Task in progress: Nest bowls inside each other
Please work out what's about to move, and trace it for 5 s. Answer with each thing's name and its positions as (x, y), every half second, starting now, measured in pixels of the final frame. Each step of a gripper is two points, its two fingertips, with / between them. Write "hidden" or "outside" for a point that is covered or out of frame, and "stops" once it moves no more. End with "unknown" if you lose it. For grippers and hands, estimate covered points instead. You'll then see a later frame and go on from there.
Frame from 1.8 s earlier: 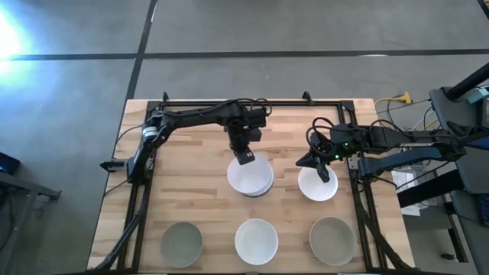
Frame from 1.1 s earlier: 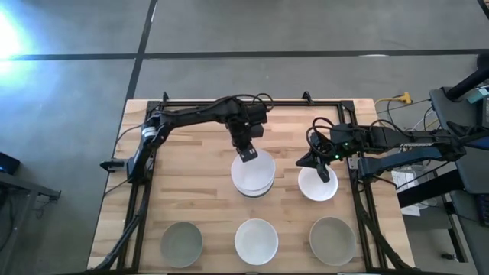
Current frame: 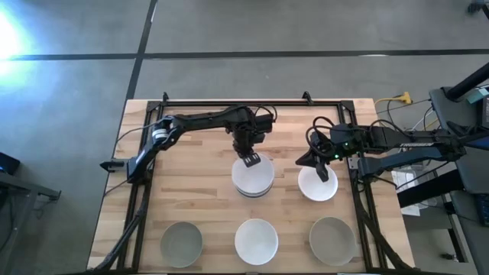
robot's left gripper: (244, 157)/(244, 157) (244, 159)/(246, 162) (241, 151)/(246, 160) (247, 150)/(249, 153) (247, 154)/(247, 154) (243, 151)/(243, 151) (238, 134)/(238, 134) (225, 140)/(225, 140) (211, 121)/(211, 121) (190, 115)/(190, 115) (196, 119)/(196, 119)
robot's right gripper: (296, 163)/(296, 163) (296, 163)/(296, 163) (296, 163)/(296, 163) (296, 163)/(296, 163) (296, 163)/(296, 163) (296, 163)/(296, 163) (293, 160)/(293, 160) (278, 138)/(278, 137) (310, 107)/(309, 107) (328, 102)/(328, 102) (325, 136)/(326, 136)

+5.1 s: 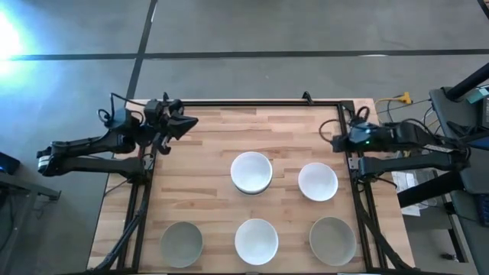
white bowl: (318, 182) (318, 182) (317, 184) (316, 187) (306, 180) (267, 157) (258, 175) (253, 171) stops
robot's left gripper: (197, 119)/(197, 119) (210, 119)/(210, 119) (206, 117)/(206, 117) (201, 116)/(201, 116) (201, 117)/(201, 117) (209, 118)/(209, 118) (192, 114)/(192, 114) (190, 114)/(190, 114) (190, 114)/(190, 114) (194, 115)/(194, 115) (194, 115)/(194, 115)
robot's right gripper: (330, 143)/(332, 143) (330, 158)/(334, 155) (322, 168)/(327, 162) (316, 174)/(318, 171) (312, 165)/(312, 165) (277, 147)/(277, 147) (268, 162)/(268, 162) (261, 155)/(261, 155) (259, 156)/(259, 156) (257, 157)/(259, 153) (251, 153)/(254, 147)

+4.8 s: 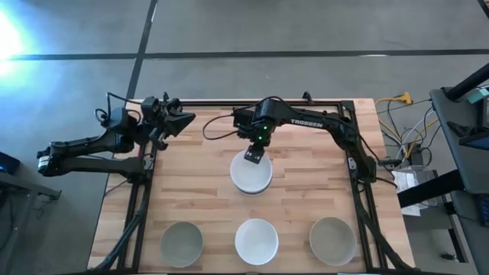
robot's left gripper: (194, 115)/(194, 115) (194, 115)/(194, 115) (196, 116)/(196, 116) (188, 128)/(188, 128) (179, 175)/(179, 175) (171, 157)/(171, 157) (159, 191)/(159, 191) (162, 230)/(162, 230) (150, 201)/(150, 201) (178, 219)/(178, 219) (185, 217)/(185, 217)
robot's right gripper: (255, 156)/(258, 150) (250, 146)/(251, 145) (253, 152)/(253, 152) (256, 140)/(256, 140) (267, 133)/(267, 133) (273, 154)/(273, 154) (276, 142)/(276, 142) (288, 131)/(288, 131) (296, 135)/(296, 135) stops

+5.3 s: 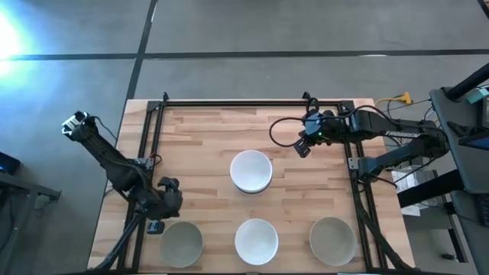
gray-green bowl: (182, 244) (182, 244) (182, 244) (182, 244) (182, 244) (181, 241) (195, 216) (224, 182) (241, 170) (251, 165) (252, 169)
robot's left gripper: (179, 217)/(179, 217) (174, 228)/(174, 228) (177, 224)/(177, 226) (181, 216)/(178, 231) (180, 218)/(178, 232) (181, 225)/(181, 225) (187, 207)/(187, 207) (220, 153)/(220, 153) (242, 148)/(242, 148) (242, 149)/(242, 149) (245, 152)/(245, 152)
robot's right gripper: (299, 134)/(299, 134) (299, 134)/(299, 134) (296, 132)/(296, 132) (296, 132)/(296, 132) (296, 133)/(296, 133) (296, 134)/(296, 134) (296, 134)/(296, 134) (296, 134)/(296, 134) (310, 137)/(310, 137) (321, 135)/(321, 135) (322, 137)/(322, 137)

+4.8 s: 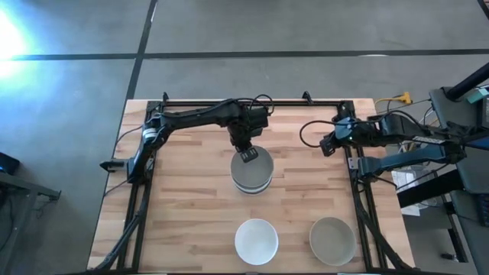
robot's left gripper: (244, 150)/(244, 150) (245, 154)/(245, 154) (242, 149)/(245, 155) (242, 137)/(247, 147) (254, 144)/(254, 145) (253, 146)/(253, 147) (243, 147)/(243, 148) (248, 169)/(248, 170) (244, 175)/(244, 175) stops
robot's right gripper: (324, 137)/(324, 137) (321, 137)/(321, 137) (320, 137)/(320, 137) (316, 137)/(316, 137) (315, 139)/(315, 139) (315, 141)/(315, 141) (315, 141)/(315, 141) (315, 142)/(315, 142) stops

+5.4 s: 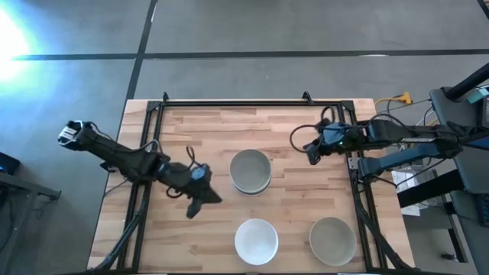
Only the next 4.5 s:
beige bowl: (333, 241) (333, 241) (333, 241) (333, 241) (332, 242) (327, 242) (323, 243) (306, 223) (270, 173) (255, 165)
robot's left gripper: (222, 200)/(222, 200) (213, 214)/(213, 214) (210, 221)/(210, 221) stops
robot's right gripper: (303, 148)/(303, 148) (290, 196)/(290, 196) (320, 208)/(320, 204) (329, 214)/(329, 207) (325, 221)/(325, 216) (322, 225)/(322, 220) (322, 226)/(322, 226) (308, 217)/(308, 217) (278, 158)/(278, 158) (261, 151)/(261, 151)

